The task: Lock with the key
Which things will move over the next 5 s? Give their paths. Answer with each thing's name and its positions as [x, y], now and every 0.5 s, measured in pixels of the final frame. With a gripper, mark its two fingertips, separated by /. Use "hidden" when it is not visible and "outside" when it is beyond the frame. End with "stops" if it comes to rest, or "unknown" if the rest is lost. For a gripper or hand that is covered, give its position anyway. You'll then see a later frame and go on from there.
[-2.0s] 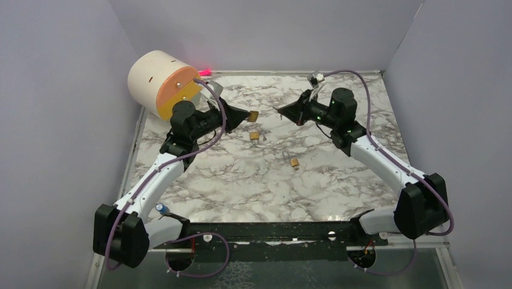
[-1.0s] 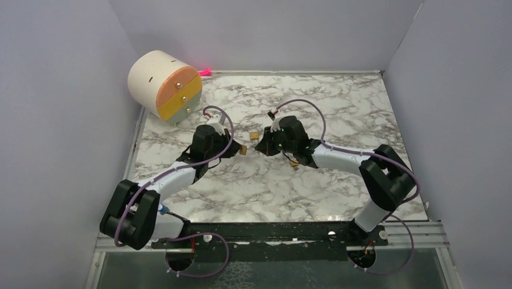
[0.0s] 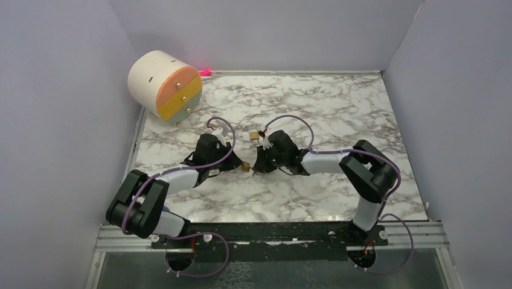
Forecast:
long-shackle brass padlock: hidden hidden [292, 160] [292, 160] [292, 160] [292, 160] [292, 160] [292, 160] [277, 160] [265, 158] [266, 159]
small dark keys on ring: hidden hidden [297, 168] [297, 168] [297, 168] [297, 168] [296, 169] [295, 169] [282, 168] [274, 165] [277, 167]
robot's left gripper: [241, 162]/[243, 162] [229, 161]/[245, 159] [225, 142]/[244, 141] [219, 128]/[240, 130] [210, 123]/[232, 126] [210, 122]/[233, 126] [210, 122]/[233, 126] [210, 122]/[233, 126] [217, 120]/[238, 128] [248, 137]/[256, 153] [254, 147]/[254, 165]
robot's right gripper: [253, 168]/[255, 167] [249, 169]/[259, 164] [259, 130]/[274, 124] [290, 146]/[306, 145] [291, 155]/[304, 154] [290, 159]/[301, 157] [288, 160]/[297, 157] [290, 161]/[295, 160] [276, 159]/[280, 157] [261, 162]/[262, 159] [269, 160]/[268, 158]

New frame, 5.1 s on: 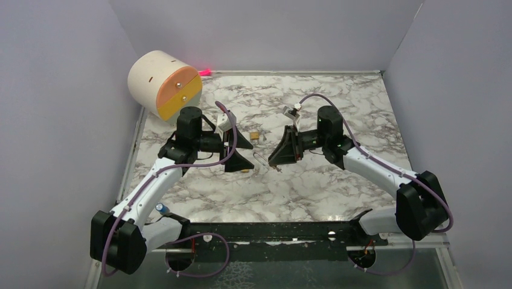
long-shackle brass padlock: [266, 161] [266, 163] [266, 164] [265, 164] [263, 163] [265, 142] [265, 134] [265, 132] [264, 132] [263, 135] [262, 141]
small dark keys on ring: [278, 168] [276, 173] [277, 170] [274, 173] [274, 169] [274, 150] [276, 140] [276, 137] [276, 137] hidden [275, 148]
robot's left gripper: [254, 148]/[254, 165] [255, 150]/[255, 164] [256, 153]/[255, 162] [257, 157]/[257, 157] [257, 157]/[257, 157] [256, 138]/[256, 138] [254, 127]/[254, 127] [254, 127]/[254, 127] [254, 128]/[254, 128] [253, 128]/[253, 128] [254, 139]/[254, 141]
robot's right gripper: [270, 162]/[269, 159] [269, 164]/[268, 162] [268, 164]/[268, 162] [268, 164]/[267, 162] [267, 163]/[266, 158] [274, 134]/[277, 125] [271, 138]/[273, 129] [269, 138]/[269, 130] [267, 138]/[268, 130] [265, 137]/[265, 137] [265, 143]/[264, 141]

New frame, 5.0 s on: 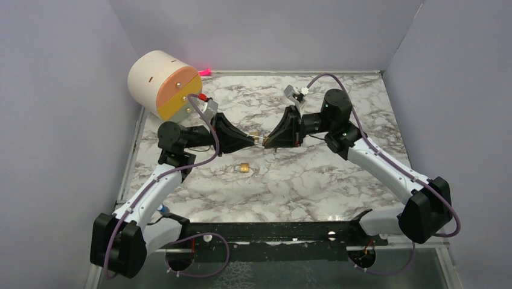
long-shackle brass padlock: [262, 141] [260, 143] [260, 143] [260, 143] [260, 142] [260, 141] [260, 138] [260, 135] [262, 132] [265, 130] [267, 130]
robot's left gripper: [254, 140]/[254, 141] [248, 141]/[248, 143] [248, 139]/[248, 145] [248, 138]/[248, 144] [249, 138]/[249, 140] [249, 135]/[249, 135] [250, 132]/[250, 132] [249, 131]/[249, 131] [252, 128]/[252, 128] [263, 122]/[263, 122] [264, 124]/[264, 124]

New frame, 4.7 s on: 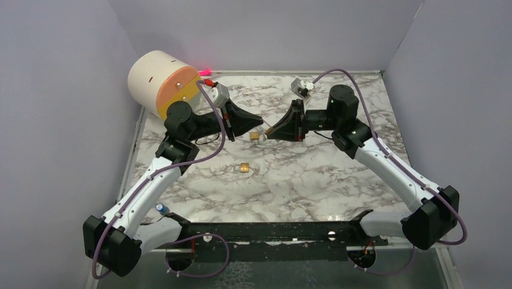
long-shackle brass padlock: [266, 129] [267, 131] [267, 131] [270, 128] [269, 127] [270, 129] [268, 129] [267, 127] [265, 124] [260, 117] [260, 118]
small dark keys on ring: hidden [277, 141] [278, 143] [282, 135] [282, 131] [281, 129] [279, 129] [278, 128] [275, 123] [269, 112] [271, 116]
robot's left gripper: [264, 121]/[264, 121] [263, 125]/[263, 125] [263, 125]/[263, 125] [264, 127]/[264, 127] [263, 130]/[263, 130] [264, 136]/[264, 136] [260, 131]/[260, 131] [259, 129]/[259, 129] [258, 128]/[258, 128] [251, 120]/[251, 120] [252, 122]/[252, 122]
robot's right gripper: [267, 134]/[267, 133] [266, 136]/[266, 135] [267, 136]/[267, 135] [271, 131]/[271, 130] [269, 126]/[269, 125] [267, 122]/[267, 121] [266, 122]/[266, 120] [265, 121]/[265, 120] [265, 120]/[265, 119] [271, 113]/[274, 103] [280, 115]/[282, 105]

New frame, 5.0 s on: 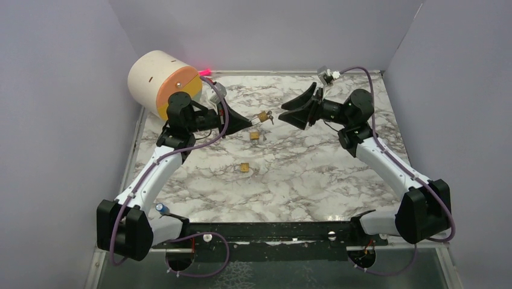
long-shackle brass padlock: [260, 118] [260, 120] [260, 121] [260, 121] [260, 121] [260, 121] [266, 125] [278, 135] [282, 147] [280, 157] [278, 163]
small dark keys on ring: [271, 117] [271, 117] [271, 117] [270, 117] [270, 117] [276, 113] [291, 103] [301, 112] [300, 136] [295, 154] [292, 163]
robot's left gripper: [252, 122]/[252, 122] [252, 124]/[252, 124] [252, 124]/[252, 124] [253, 125]/[253, 125] [252, 125]/[252, 125] [252, 125]/[252, 125] [252, 127]/[252, 127] [272, 133]/[272, 133] [277, 151]/[277, 151] [278, 162]/[278, 162] [278, 163]/[279, 163]
robot's right gripper: [280, 115]/[282, 105] [271, 121]/[272, 111] [269, 120]/[270, 115] [269, 119]/[269, 116] [269, 117]/[269, 117] [279, 110]/[279, 110] [294, 101]/[294, 101] [307, 109]/[307, 109] [300, 138]/[301, 138] [294, 155]/[294, 155] [294, 163]/[294, 163]

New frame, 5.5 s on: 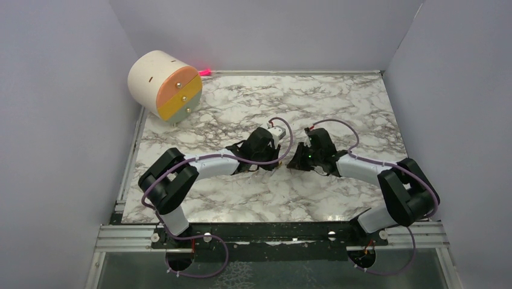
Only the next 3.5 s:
robot's left gripper: [277, 163]/[279, 164] [266, 154]/[271, 156] [258, 146]/[263, 148] [256, 147]/[260, 149] [231, 124]/[252, 129] [205, 113]/[228, 115] stops
robot's right gripper: [288, 166]/[289, 166] [284, 162]/[285, 162] [272, 161]/[274, 161] [276, 167]/[279, 166] [264, 137]/[281, 132] [283, 124]/[303, 124] stops

